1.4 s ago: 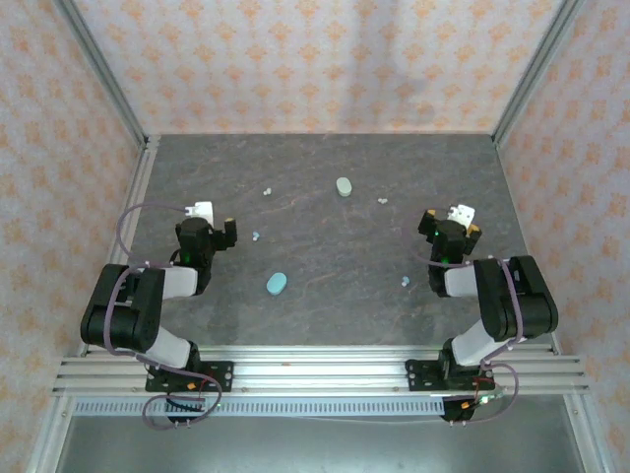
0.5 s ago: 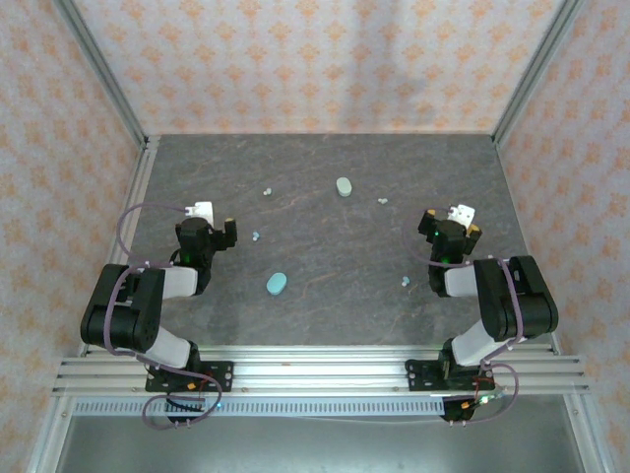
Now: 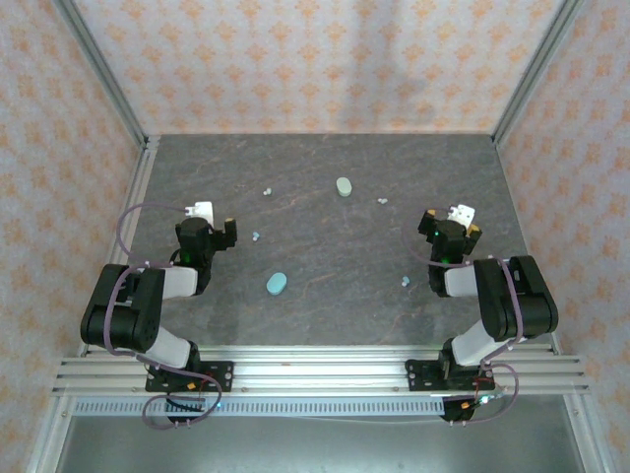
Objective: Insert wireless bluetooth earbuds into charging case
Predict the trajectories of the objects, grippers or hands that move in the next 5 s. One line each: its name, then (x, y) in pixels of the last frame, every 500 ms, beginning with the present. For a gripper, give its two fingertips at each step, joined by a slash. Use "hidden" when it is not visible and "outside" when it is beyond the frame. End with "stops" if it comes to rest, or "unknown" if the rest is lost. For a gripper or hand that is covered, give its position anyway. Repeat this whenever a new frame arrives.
blue charging case: (277, 284) (277, 284) (277, 284) (277, 284) hidden hidden hidden (305, 259) (304, 256) (303, 250) (302, 243)
robot's left gripper: (193, 218)/(227, 218) (188, 198)/(224, 198) (235, 245)/(267, 253) (252, 279)/(278, 290) (260, 271)/(282, 285) (271, 283)/(287, 293) (283, 276)/(292, 283) (297, 258)/(304, 268) (302, 260)/(309, 270) (298, 256)/(307, 269) (277, 235)/(302, 255)
robot's right gripper: (433, 215)/(467, 222) (433, 210)/(469, 216) (384, 210)/(416, 213) (331, 257)/(360, 252) (320, 241)/(348, 240) (324, 252)/(353, 252) (336, 255)/(362, 262) (312, 247)/(332, 252) (302, 257)/(314, 260) (303, 254)/(307, 255) (308, 238)/(311, 241)

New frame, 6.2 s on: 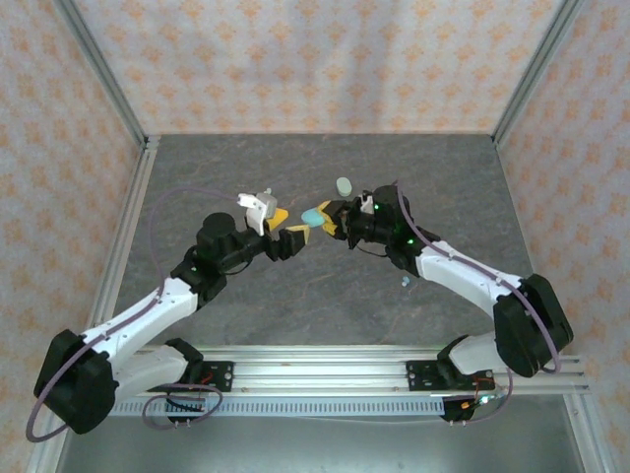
blue charging case: (313, 217) (316, 206) (318, 204) (319, 204) (320, 205) (316, 211) (307, 224) (306, 227) stops
robot's left gripper: (289, 210)/(309, 226) (315, 204)/(325, 215) (320, 204)/(327, 215) (318, 202)/(328, 216) (322, 207)/(326, 213) (316, 212)/(320, 219) (306, 228)/(309, 236) (304, 233)/(307, 240) (304, 231)/(307, 239) (303, 235)/(306, 243) (302, 241)/(306, 249)
robot's right gripper: (318, 214)/(320, 219) (321, 202)/(322, 207) (324, 202)/(325, 207) (324, 204)/(325, 209) (325, 203)/(326, 208) (327, 201)/(332, 215) (328, 227)/(340, 210) (317, 240)/(327, 218) (314, 240)/(324, 220) (314, 236)/(324, 219) (318, 222)/(330, 208)

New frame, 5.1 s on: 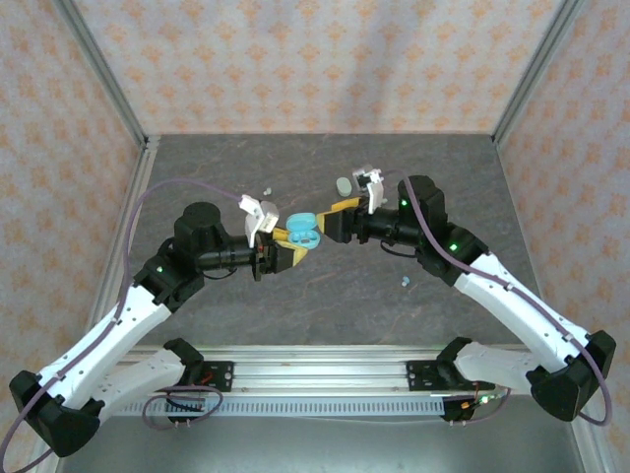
blue charging case: (303, 231) (299, 230) (293, 231) (283, 236) (274, 240) (270, 240) (269, 240) stops
robot's left gripper: (301, 241)/(305, 249) (299, 239)/(303, 247) (290, 245)/(295, 251) (277, 251)/(282, 258) (271, 251)/(276, 258) (268, 250)/(274, 258) (268, 251)/(274, 258) stops
robot's right gripper: (318, 222)/(331, 208) (324, 225)/(338, 214) (336, 225)/(354, 224) (299, 220)/(312, 221) (264, 221)/(273, 220) (249, 220)/(257, 218) (246, 229)/(256, 225) (245, 233)/(255, 229) (250, 235)/(257, 232) (252, 235)/(257, 233) (267, 241)/(269, 241)

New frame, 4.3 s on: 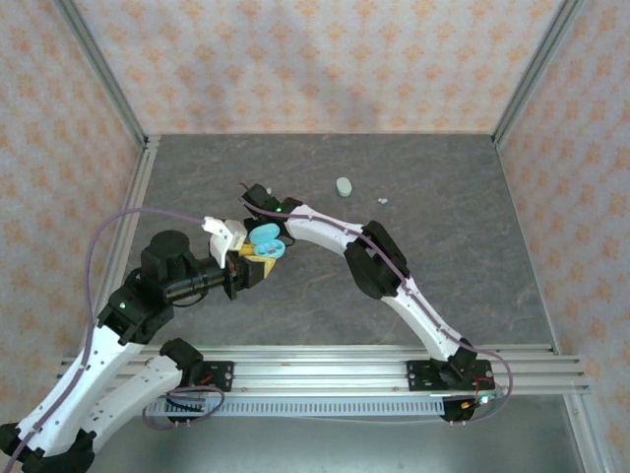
blue charging case: (266, 241) (265, 240) (267, 245) (278, 242) (281, 240) (280, 239) (280, 238) (280, 239) (280, 239) hidden (280, 240)
blue earbud: hidden hidden (306, 250) hidden hidden hidden hidden hidden hidden hidden (276, 247)
robot's left gripper: (264, 252)/(270, 259) (264, 252)/(269, 259) (265, 256)/(270, 263) (275, 251)/(281, 258) stops
robot's right gripper: (251, 236)/(257, 233) (256, 237)/(259, 236) (306, 245)/(308, 245) (339, 248)/(341, 248) (328, 231)/(330, 231) (291, 237)/(292, 236) (283, 239)/(285, 239) (279, 241)/(281, 240) (275, 243)/(281, 240) (271, 243)/(281, 238) (278, 232)/(288, 228)

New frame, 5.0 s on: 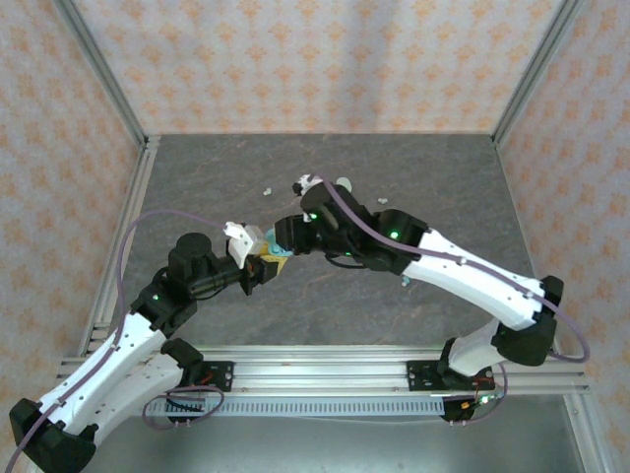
blue charging case: (280, 240) (280, 239) (288, 242) (296, 242) stops
blue earbud: (276, 247) (277, 246) (284, 248) (292, 249) stops
robot's left gripper: (277, 248)/(283, 256) (277, 247)/(283, 254) (284, 249)/(289, 256) (293, 250)/(298, 258) stops
robot's right gripper: (277, 233)/(288, 229) (341, 210)/(354, 209) (395, 271)/(406, 275) (409, 286)/(417, 290) (403, 280)/(410, 284) (398, 277)/(404, 280) (396, 274)/(404, 278) (392, 257)/(402, 259) (388, 267)/(398, 267) (388, 271)/(397, 271) (388, 273)/(396, 273)

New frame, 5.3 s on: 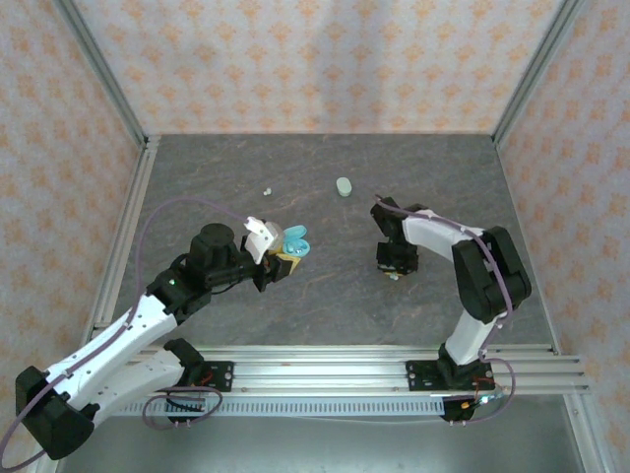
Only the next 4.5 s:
blue earbud: (395, 276) (365, 251) (334, 232) (308, 232) (306, 235) (305, 238) stops
robot's right gripper: (390, 273)/(394, 273) (377, 250)/(379, 251) (329, 224)/(330, 224) (309, 228)/(309, 227) (307, 231)/(308, 231) (305, 233)/(306, 233) (306, 234)/(308, 232) (304, 234)/(307, 232) stops

